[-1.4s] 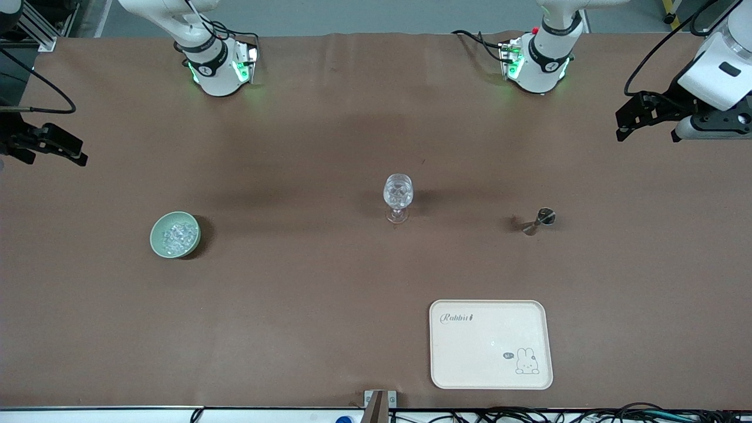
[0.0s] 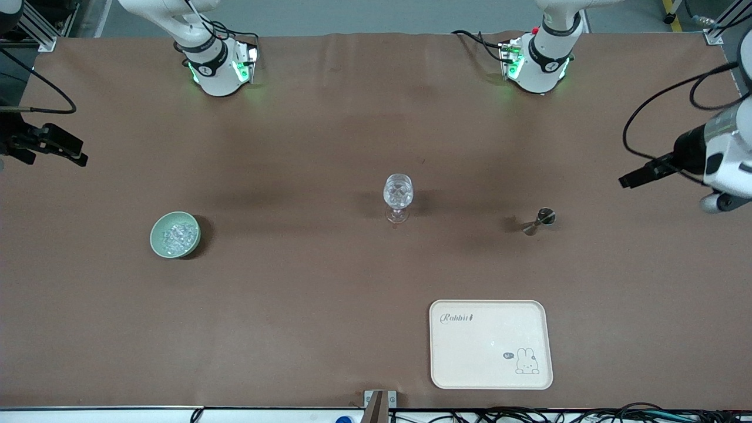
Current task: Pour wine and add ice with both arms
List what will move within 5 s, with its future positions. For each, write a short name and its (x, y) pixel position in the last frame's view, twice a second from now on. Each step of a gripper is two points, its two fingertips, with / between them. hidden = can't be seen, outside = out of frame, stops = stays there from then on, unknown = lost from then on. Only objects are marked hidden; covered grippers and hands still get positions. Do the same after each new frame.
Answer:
robot's left gripper: (622, 184)/(656, 167) (588, 216)/(608, 193) (572, 232)/(583, 205) (559, 238)/(567, 212) (551, 243)/(557, 215) (544, 242)/(548, 217) (537, 238)/(542, 215) (533, 234)/(538, 215) (532, 232)/(536, 215) (531, 229)/(534, 216) (530, 225)/(532, 219)
robot's right gripper: (36, 160)/(84, 162) (38, 168)/(86, 170) (66, 217)/(108, 218) (101, 246)/(137, 247) (136, 244)/(164, 246) (158, 240)/(182, 245) (166, 232)/(185, 237) stops

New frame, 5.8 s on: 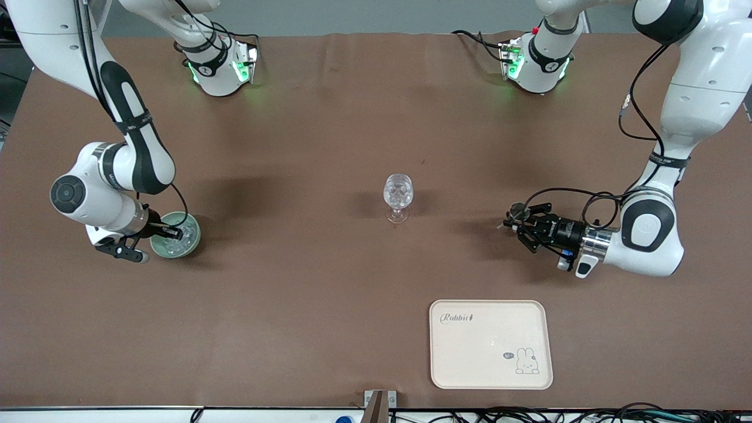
steel jigger: (512, 217) (484, 211) (449, 199) (431, 191) (419, 187) (414, 184) (412, 184) (410, 184) stops
clear ice cube: (181, 236) (163, 239) (116, 230) (89, 203) (80, 186) (80, 185) (85, 185) (90, 185) (95, 186) stops
robot's left gripper: (503, 221)/(506, 215) (476, 216)/(479, 209) (444, 207)/(447, 199) (434, 200)/(436, 193) (425, 195)/(428, 188) stops
robot's right gripper: (169, 233)/(179, 236) (154, 236)/(164, 239) (101, 227)/(115, 229) (75, 191)/(90, 193) (70, 182)/(86, 183) (69, 180)/(84, 181) (69, 180)/(85, 181) (77, 181)/(93, 181) (87, 182)/(103, 182) stops

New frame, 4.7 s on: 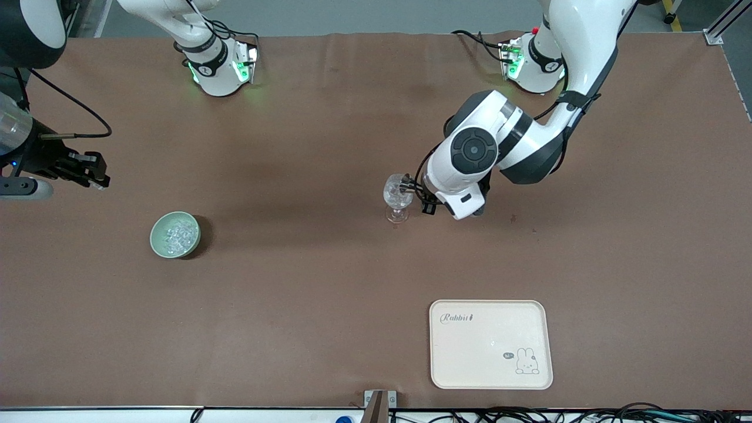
steel jigger: (407, 184) (406, 182) (411, 181) (443, 206) (486, 269) (505, 309) (510, 326) stops
clear ice cube: (99, 186) (99, 186) (99, 186) (114, 186) (190, 186) (310, 176) (387, 176) (403, 183) (404, 189) hidden hidden
robot's left gripper: (425, 195)/(426, 187) (424, 193)/(425, 186) (420, 190)/(422, 183) (445, 214)/(447, 205) (487, 279)/(487, 270) (499, 319)/(496, 310) (504, 334)/(500, 326) (504, 339)/(500, 331) (504, 339)/(501, 331) (503, 338)/(499, 330) (509, 345)/(497, 322)
robot's right gripper: (91, 183)/(107, 183) (91, 183)/(107, 183) (91, 183)/(107, 183) (97, 183)/(113, 183) (178, 182)/(192, 185) (299, 167)/(312, 172) (377, 171)/(389, 176) (389, 177)/(400, 181) (389, 182)/(402, 188) (383, 175)/(412, 188) (332, 193)/(368, 205)

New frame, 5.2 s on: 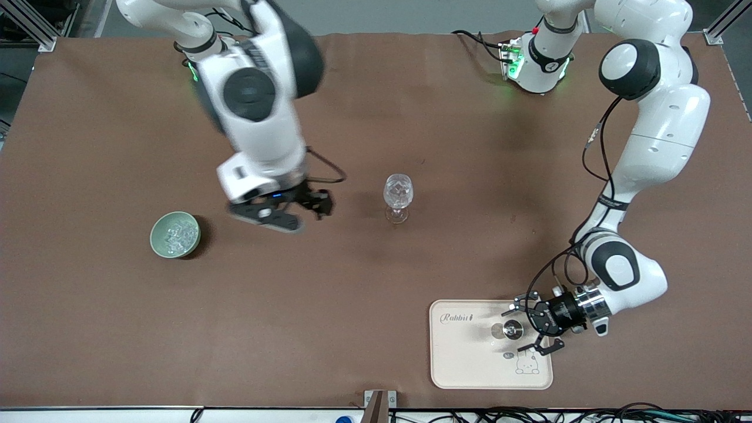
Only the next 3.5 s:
robot's left gripper: (519, 349)/(504, 317) (548, 330)/(541, 294) (559, 314)/(563, 279) (562, 285)/(580, 255) (595, 250)/(628, 229) (624, 210)/(673, 203) (644, 154)/(698, 152) (633, 123)/(684, 123)
robot's right gripper: (278, 205)/(317, 216) (126, 216)/(167, 224) (56, 212)/(96, 219) (50, 197)/(92, 201) (47, 170)/(90, 171) (44, 159)/(89, 159) (15, 156)/(65, 157) (12, 159)/(62, 160)

